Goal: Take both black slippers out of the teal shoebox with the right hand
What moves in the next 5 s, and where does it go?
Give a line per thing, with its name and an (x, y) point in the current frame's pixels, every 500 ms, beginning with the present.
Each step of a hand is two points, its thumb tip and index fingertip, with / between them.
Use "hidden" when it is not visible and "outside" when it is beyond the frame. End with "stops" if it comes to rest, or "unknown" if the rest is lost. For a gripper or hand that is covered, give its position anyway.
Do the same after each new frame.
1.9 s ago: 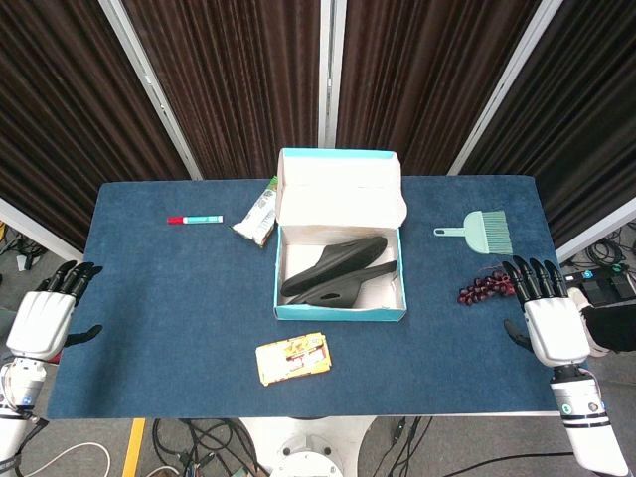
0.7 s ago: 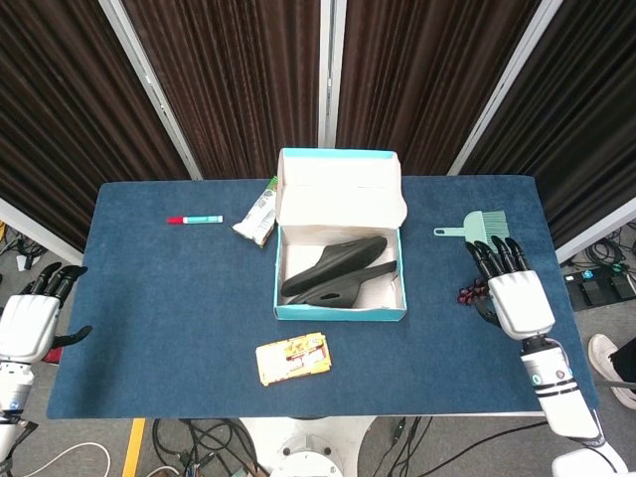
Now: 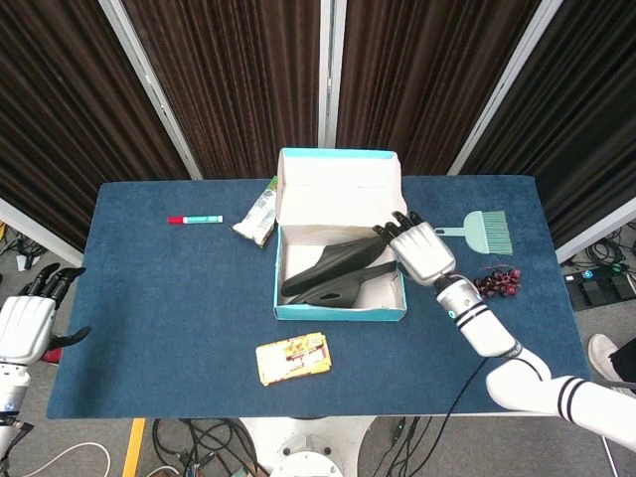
black slipper: (336, 262) (336, 262) (336, 262) (336, 262) (335, 263) (334, 263) (329, 256) (322, 243) (293, 232) (243, 236) (211, 253)
left robot hand: (89, 328)/(84, 268) (84, 328)/(78, 268) (79, 329)/(72, 270) (74, 329)/(67, 270) (70, 330)/(62, 271) (68, 330)/(60, 271) (69, 330)/(61, 271) (71, 330)/(64, 271) (72, 329)/(64, 271) (67, 330)/(58, 271) (60, 331)/(51, 272)
right robot hand: (395, 264)/(374, 228) (371, 264)/(353, 227) (358, 265)/(341, 231) (353, 266)/(335, 233) (351, 266)/(334, 236) (350, 266)/(335, 238) (350, 262)/(333, 232) (352, 252)/(333, 219) (328, 240)/(309, 206) (279, 240)/(260, 207) (242, 252)/(223, 222)

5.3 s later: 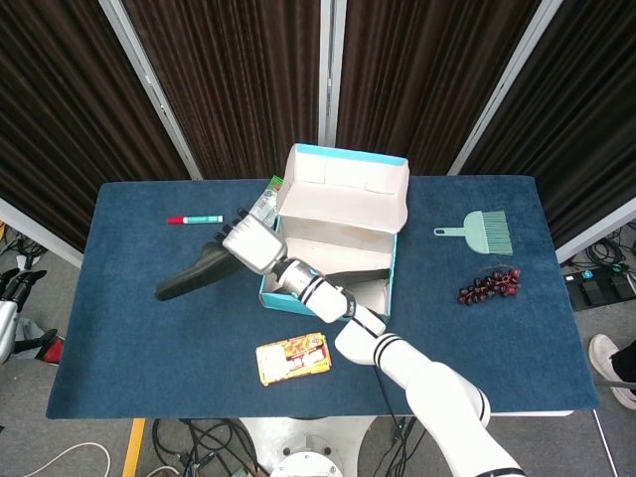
black slipper: (210, 266) (225, 277) (197, 249) (203, 249) stops
black slipper: (328, 287) (327, 287) (327, 287) (327, 287) (327, 287) (327, 287) (327, 287) (321, 283) (321, 260) (368, 254) (434, 271)
left robot hand: (56, 331)/(47, 272) (61, 331)/(53, 271) (67, 330)/(60, 271) (73, 330)/(68, 271) (77, 330)/(72, 271) (76, 331)/(71, 273) (69, 333)/(63, 275) (69, 333)/(62, 274) (73, 330)/(67, 271) (84, 326)/(81, 268) (88, 328)/(85, 269)
right robot hand: (235, 264)/(216, 236) (245, 256)/(225, 226) (277, 252)/(249, 220) (336, 268)/(310, 233) (365, 289)/(340, 250) (366, 295)/(341, 257) (356, 293)/(335, 261) (348, 286)/(330, 257) (353, 266)/(336, 233) (405, 261)/(389, 228) (468, 280)/(455, 245)

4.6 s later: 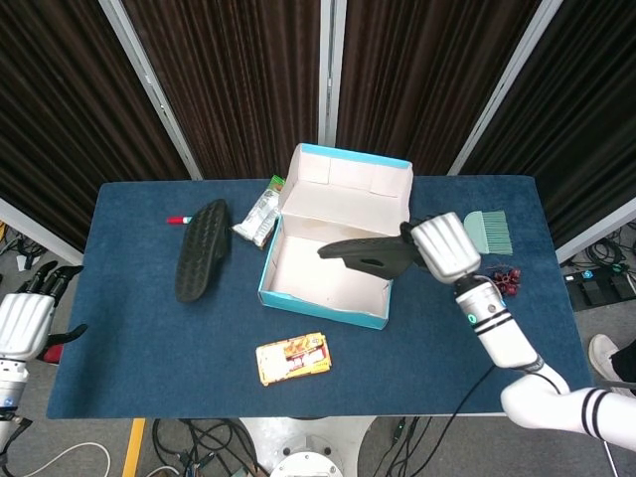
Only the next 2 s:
black slipper: (380, 254) (444, 274) (458, 285) (463, 300) (464, 297)
right robot hand: (417, 261)/(401, 228) (478, 284)/(465, 249) (489, 298)/(479, 261) (476, 283)/(467, 243) (470, 270)/(470, 201)

